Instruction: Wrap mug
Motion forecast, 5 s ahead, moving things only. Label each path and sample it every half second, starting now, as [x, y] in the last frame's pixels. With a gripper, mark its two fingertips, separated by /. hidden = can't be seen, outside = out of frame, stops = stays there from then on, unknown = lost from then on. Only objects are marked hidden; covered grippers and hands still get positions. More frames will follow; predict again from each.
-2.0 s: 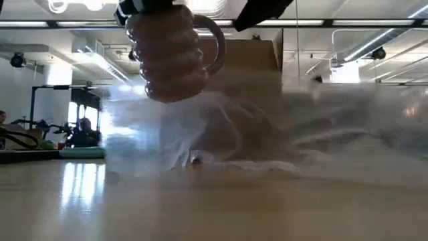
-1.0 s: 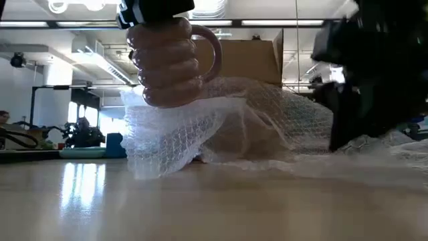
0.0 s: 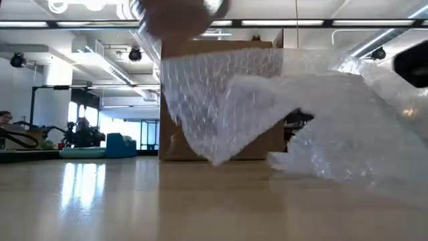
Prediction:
pink ribbed mug: [182, 7] hidden [358, 13] [230, 81] [265, 64] [304, 51] [286, 77] [268, 103] [249, 121] [214, 121] [141, 89]
bubble wrap sheet: [304, 117] [301, 119] [301, 119] [309, 127] [311, 130] [310, 133] [308, 134] [306, 136] [306, 136] [278, 136] [234, 146]
left gripper: outside outside [314, 3]/[324, 0] [214, 74]/[222, 70] [248, 56]/[256, 51] [283, 44]/[291, 38] [269, 72]/[277, 67] [254, 101]/[262, 96] [236, 121]/[244, 117] [197, 114]/[205, 109] [122, 61]/[132, 56]

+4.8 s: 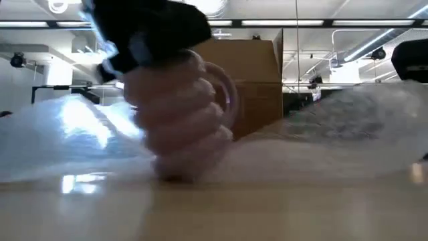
pink ribbed mug: [179, 117] [84, 47] [183, 75] [243, 93] [241, 119] [242, 120] [246, 120] [259, 120] [271, 121] [281, 120] [280, 120]
bubble wrap sheet: [234, 139] [234, 155] [228, 161] [223, 164] [221, 166] [221, 166] [224, 166] [236, 165] [251, 154] [267, 137] [267, 134]
left gripper: [159, 96]/[169, 90] [67, 10]/[78, 5] [166, 51]/[175, 46] [227, 76]/[235, 72] [224, 98]/[233, 96] [216, 86]/[231, 83] [203, 80]/[214, 71] [203, 122]/[217, 117] [210, 141]/[225, 137] [221, 141]/[235, 133] [223, 130]/[236, 123]
right gripper: outside outside outside [411, 127]/[421, 129] [397, 119]/[412, 122] [395, 118]/[409, 120] outside outside outside [309, 13]/[316, 19] [294, 10]/[301, 15]

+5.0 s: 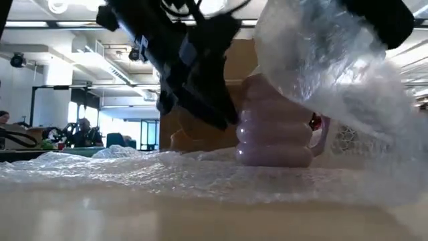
pink ribbed mug: [280, 120] [281, 119] [286, 121] [288, 123] [288, 123] [288, 123] [292, 123] [296, 122] [299, 122] stops
bubble wrap sheet: [267, 134] [264, 135] [262, 138] [257, 139] [258, 139] [263, 139] [264, 137] [266, 135] stops
left gripper: [223, 130]/[236, 123] [269, 31]/[276, 13] [278, 58]/[283, 47] [281, 73]/[285, 66] [281, 73]/[285, 66] [282, 71]/[286, 65] [283, 71]/[287, 64] [285, 70]/[289, 64] stops
right gripper: [294, 10]/[301, 15] [289, 13]/[296, 19] [305, 33]/[312, 36] [309, 45]/[324, 46] [308, 47]/[321, 49] [313, 50]/[324, 52] [312, 51]/[323, 53] [312, 52]/[323, 53] stops

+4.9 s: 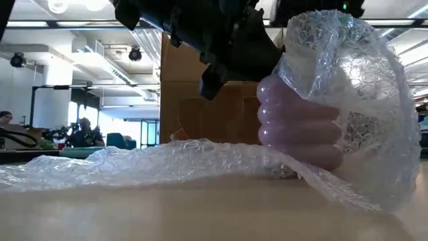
pink ribbed mug: [300, 121] [302, 123] [305, 124] [304, 125] [304, 125] [304, 125] [301, 127] [296, 129] [294, 128] stops
bubble wrap sheet: [267, 134] [267, 135] [263, 136] [256, 132] [254, 131] [254, 132] [255, 137] [255, 138] [250, 135] [252, 134] [254, 135]
left gripper: [288, 70]/[292, 64] [289, 68]/[293, 62] [290, 69]/[294, 63] [290, 69]/[294, 63] [291, 69]/[295, 63] [291, 69]/[295, 62] [282, 108]/[291, 85] [276, 131]/[288, 96] [277, 115]/[289, 84] [277, 112]/[289, 81] [276, 109]/[289, 80]
right gripper: [308, 54]/[318, 55] [313, 45]/[324, 47] [324, 44]/[338, 46] [327, 54]/[344, 58] [328, 58]/[346, 62] [329, 59]/[346, 62] [333, 48]/[345, 50] [359, 85]/[366, 88] [366, 129]/[374, 131] [367, 88]/[374, 91] [369, 102]/[376, 104]

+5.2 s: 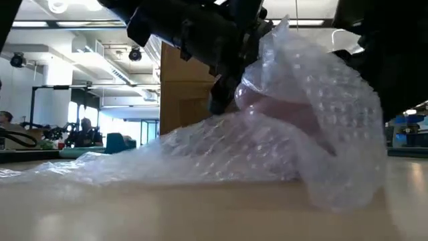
pink ribbed mug: [293, 124] [296, 123] [296, 123] [297, 122] [308, 121] [315, 122] [304, 123] [302, 123] [302, 123] [308, 123] [298, 123]
bubble wrap sheet: [254, 135] [257, 137] [255, 137] [257, 137] [266, 134] [269, 129] [256, 130] [254, 131] [254, 133] [261, 127] [251, 133]
left gripper: [276, 107]/[289, 79] [277, 106]/[290, 78] [277, 107]/[290, 78] [278, 106]/[292, 78] [288, 78]/[298, 57] [295, 38]/[300, 27] [287, 38]/[293, 27] [285, 39]/[291, 27] [284, 42]/[291, 28] [284, 42]/[290, 29] [294, 58]/[298, 37]
right gripper: [369, 126]/[377, 129] [354, 70]/[364, 77] [311, 56]/[325, 63] [292, 48]/[306, 55] [307, 57]/[320, 62] [312, 69]/[325, 73] [305, 70]/[319, 73] [279, 68]/[301, 69] [308, 51]/[317, 54] [311, 74]/[322, 76] [309, 75]/[321, 77]

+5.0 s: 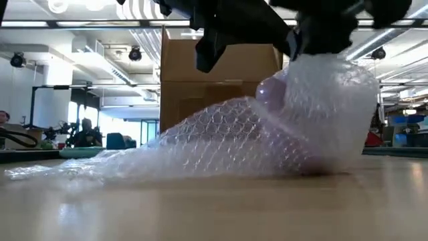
bubble wrap sheet: [251, 133] [246, 133] [242, 133] [243, 131] [243, 131] [240, 131] stops
left gripper: [294, 58]/[298, 37] [294, 60]/[298, 37] [293, 61]/[298, 37] [290, 49]/[296, 32] [286, 41]/[293, 29] [282, 44]/[289, 31] [278, 46]/[285, 33] [235, 69]/[243, 59] [192, 92]/[201, 85] [148, 115]/[159, 111] [135, 134]/[151, 127]
right gripper: [309, 75]/[321, 77] [304, 75]/[316, 77] [299, 75]/[310, 77] [303, 84]/[315, 86] [308, 83]/[319, 86] [310, 66]/[318, 69] [312, 48]/[317, 52] [331, 55]/[336, 59] [350, 62]/[355, 66] [368, 68]/[374, 74] [371, 74]/[376, 80]

